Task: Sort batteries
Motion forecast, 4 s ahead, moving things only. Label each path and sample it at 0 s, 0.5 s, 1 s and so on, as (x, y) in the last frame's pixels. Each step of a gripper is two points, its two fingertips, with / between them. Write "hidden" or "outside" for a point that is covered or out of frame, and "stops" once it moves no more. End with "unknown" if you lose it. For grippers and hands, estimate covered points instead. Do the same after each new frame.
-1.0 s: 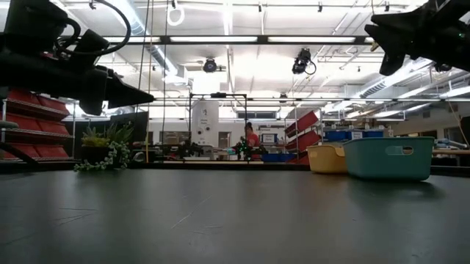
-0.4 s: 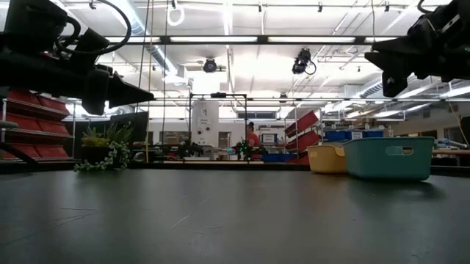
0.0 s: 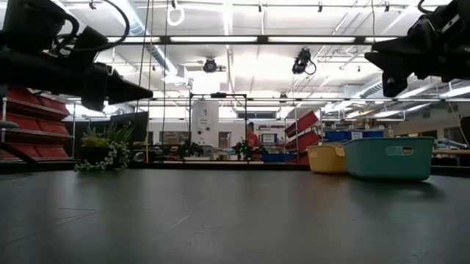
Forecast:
left gripper: (153, 95)/(151, 92) (138, 101)/(137, 98) (131, 102)/(130, 99) (129, 98)/(130, 96) (129, 113)/(130, 111) (125, 110)/(124, 107) (119, 101)/(118, 98) stops
right gripper: (364, 55)/(372, 46) (364, 66)/(370, 57) stops

